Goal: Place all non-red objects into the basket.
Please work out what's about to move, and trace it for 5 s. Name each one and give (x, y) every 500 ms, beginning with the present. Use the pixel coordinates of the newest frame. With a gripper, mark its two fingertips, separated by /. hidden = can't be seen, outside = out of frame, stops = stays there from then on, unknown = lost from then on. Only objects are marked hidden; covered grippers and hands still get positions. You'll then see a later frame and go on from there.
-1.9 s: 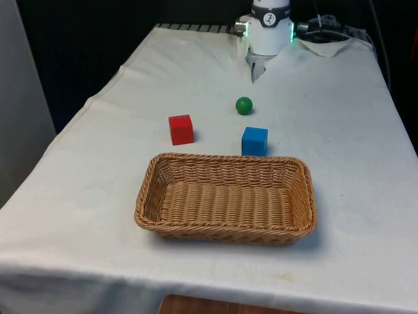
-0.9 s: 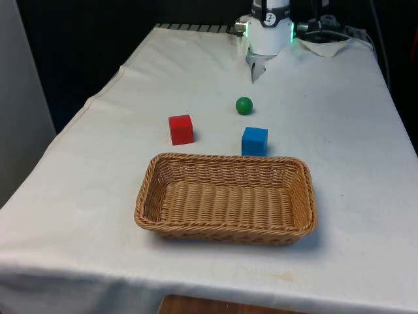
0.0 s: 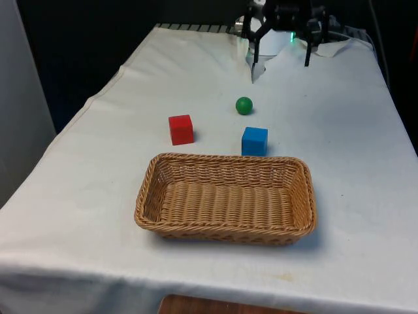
blue cube: (255, 142) (255, 142) (255, 142) (255, 142) (255, 142) (255, 142) (255, 142) (255, 142) (259, 129) (268, 111) (279, 104)
black two-finger gripper: (255, 62)/(306, 66) (243, 90)/(291, 94) (238, 111)/(285, 115) (235, 128)/(280, 134) (234, 138)/(277, 144) (233, 143)/(276, 149) (237, 146)/(272, 151) (241, 148)/(268, 153) (246, 134)/(273, 138) (253, 116)/(283, 120) (263, 111)/(294, 114)

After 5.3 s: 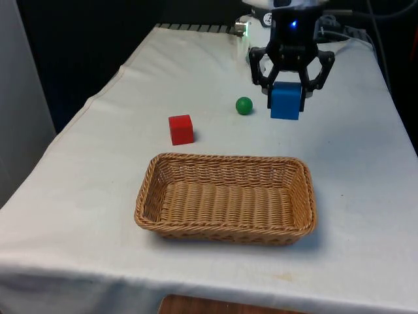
blue cube: (286, 101) (282, 120) (271, 147) (264, 174) (259, 198) stops
black two-finger gripper: (269, 108)/(301, 111) (264, 128)/(298, 131) (254, 154)/(287, 158) (245, 174)/(284, 180) (237, 190)/(284, 197) (233, 183)/(288, 190) (233, 159)/(290, 166) (234, 130)/(291, 135) (233, 104)/(290, 109) (230, 81)/(285, 86) (225, 58)/(279, 63)

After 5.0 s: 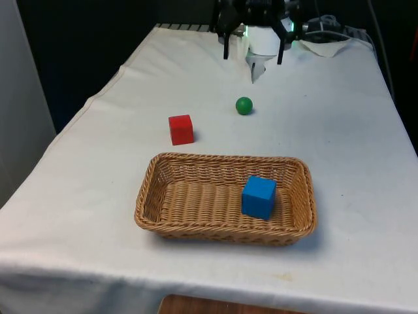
black two-finger gripper: (225, 58)/(279, 63) (228, 45)/(279, 49) (234, 44)/(282, 45) (231, 46)/(276, 45) (231, 50)/(274, 48) (232, 59)/(273, 56) (229, 69)/(269, 68) (225, 81)/(264, 81) (222, 92)/(259, 94) (223, 102)/(253, 105) (227, 110)/(248, 113)

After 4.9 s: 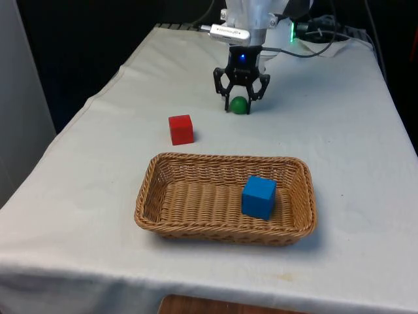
green ball: (239, 105) (238, 104) (240, 90) (243, 76) (243, 67) (241, 62) (240, 56) (244, 79) (242, 115) (226, 145) (206, 169)
black two-finger gripper: (227, 111)/(248, 114) (227, 109)/(247, 112) (229, 96)/(250, 98) (231, 84)/(253, 84) (231, 76)/(254, 76) (228, 71)/(254, 72) (226, 67)/(253, 67) (229, 90)/(257, 91) (228, 125)/(256, 126) (211, 156)/(240, 157) (192, 177)/(219, 182)

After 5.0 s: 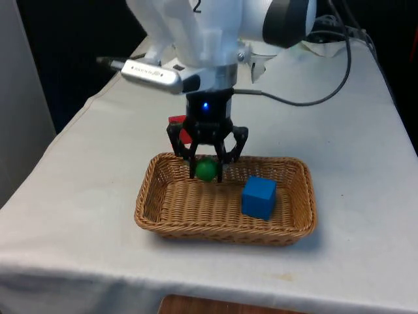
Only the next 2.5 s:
green ball: (206, 169) (198, 178) (189, 186) (191, 179) stops
black two-finger gripper: (192, 177)/(219, 182) (185, 173)/(225, 178) (179, 169)/(231, 174) (198, 140)/(250, 142) (218, 122)/(271, 123) (234, 107)/(289, 105)

